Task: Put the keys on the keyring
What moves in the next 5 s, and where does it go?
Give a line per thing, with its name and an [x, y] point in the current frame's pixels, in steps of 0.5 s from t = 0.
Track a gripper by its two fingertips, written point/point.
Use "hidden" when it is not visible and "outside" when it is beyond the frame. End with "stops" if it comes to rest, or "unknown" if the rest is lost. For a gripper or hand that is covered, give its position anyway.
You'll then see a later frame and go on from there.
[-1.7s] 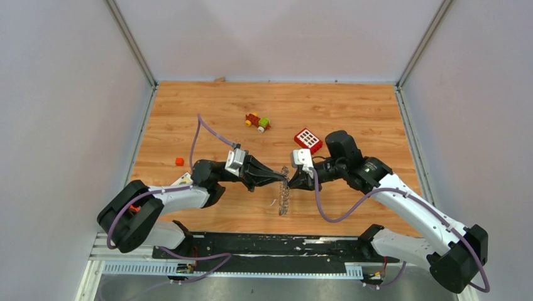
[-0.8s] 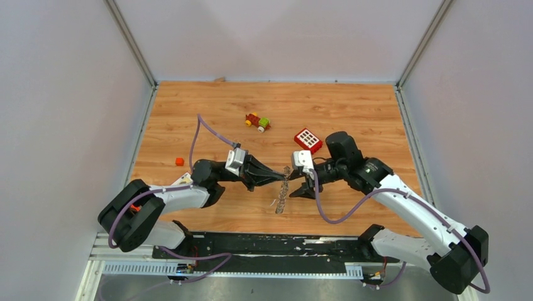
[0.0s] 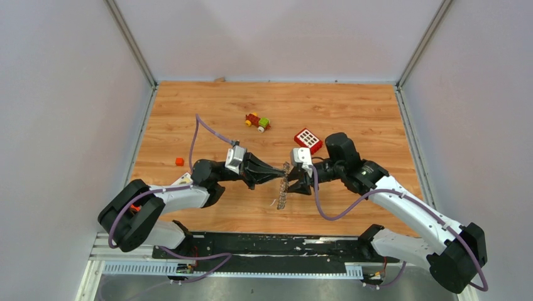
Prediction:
metal ring disc with small keyrings: [284, 185] [284, 187] [285, 188] [284, 189] [282, 188] [283, 188] [284, 188] [283, 184] [288, 176] [293, 178] [303, 181]
robot's left gripper: [285, 173]/[285, 173] [285, 173]/[285, 173] [285, 174]/[285, 174] [285, 175]/[285, 175] [285, 176]/[285, 176] [285, 176]/[285, 176] [285, 175]/[285, 175] [283, 159]/[283, 181] [252, 120]/[265, 141] [245, 125]/[260, 143] [244, 125]/[259, 143]
robot's right gripper: [284, 190]/[283, 182] [286, 186]/[285, 184] [293, 183]/[293, 181] [295, 180]/[295, 179] [291, 180]/[291, 179] [293, 180]/[293, 179] [293, 179]/[293, 178] [296, 173]/[296, 172] [293, 167]/[293, 166] [320, 173]/[320, 172] [339, 181]/[339, 180]

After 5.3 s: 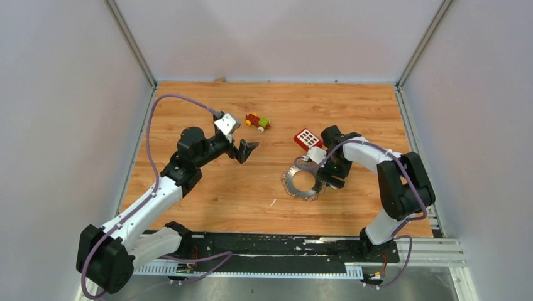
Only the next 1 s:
robot's left gripper: [240, 125]/[257, 142] [211, 116]/[234, 129] [200, 128]/[224, 139]
robot's right gripper: [339, 187]/[345, 172] [342, 151]/[362, 135] [339, 147]/[365, 134]

